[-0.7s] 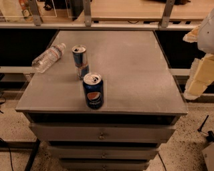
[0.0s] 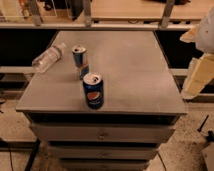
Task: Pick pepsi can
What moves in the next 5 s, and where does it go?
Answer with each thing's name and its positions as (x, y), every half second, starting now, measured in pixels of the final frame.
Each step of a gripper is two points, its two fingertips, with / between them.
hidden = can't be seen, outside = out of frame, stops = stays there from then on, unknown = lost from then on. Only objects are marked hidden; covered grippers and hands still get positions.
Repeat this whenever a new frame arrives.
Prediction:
robot gripper: (181, 39)/(183, 97) (169, 40)/(173, 98) (157, 41)/(164, 100) (142, 41)/(150, 100) (122, 41)/(132, 100) (115, 44)/(125, 102) (109, 44)/(118, 102) (102, 44)/(109, 101) (93, 47)/(102, 102) (87, 51)/(97, 103) (86, 54)/(98, 102)

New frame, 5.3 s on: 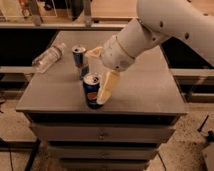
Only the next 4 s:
blue Pepsi can: (94, 91) (94, 91) (93, 91) (93, 91) (95, 91) (94, 92) (94, 93) (95, 85) (99, 74)
robot gripper: (86, 55)/(99, 102) (84, 58)/(104, 104) (84, 65)/(102, 102) (84, 74)/(97, 98) (86, 78)/(97, 98) (86, 79)/(97, 99) (86, 79)/(97, 99) (86, 72)/(98, 93) (89, 60)/(102, 83)

